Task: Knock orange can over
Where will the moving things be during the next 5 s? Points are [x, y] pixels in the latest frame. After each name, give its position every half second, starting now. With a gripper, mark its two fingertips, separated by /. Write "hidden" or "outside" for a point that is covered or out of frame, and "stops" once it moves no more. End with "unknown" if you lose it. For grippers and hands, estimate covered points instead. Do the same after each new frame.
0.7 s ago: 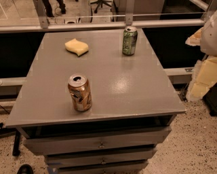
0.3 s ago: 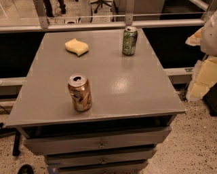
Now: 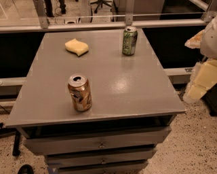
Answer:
orange can: [80, 93] [80, 93] [80, 93] [80, 93] [80, 93] [80, 93] [80, 93] [80, 93] [80, 93] [79, 90] [73, 80]
robot gripper: [187, 100]/[186, 45] [162, 98]/[172, 50] [130, 95]/[150, 52] [101, 93]/[125, 52] [92, 92]/[118, 52] [78, 101]/[104, 58] [72, 106]/[97, 62] [70, 109]/[93, 65] [68, 113]/[89, 68] [69, 95]/[91, 53] [64, 80]/[88, 43]

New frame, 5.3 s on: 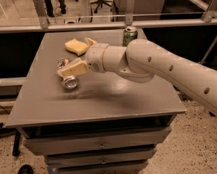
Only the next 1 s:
robot gripper: [60, 73]/[86, 39] [70, 81]/[96, 45] [91, 89]/[117, 49]

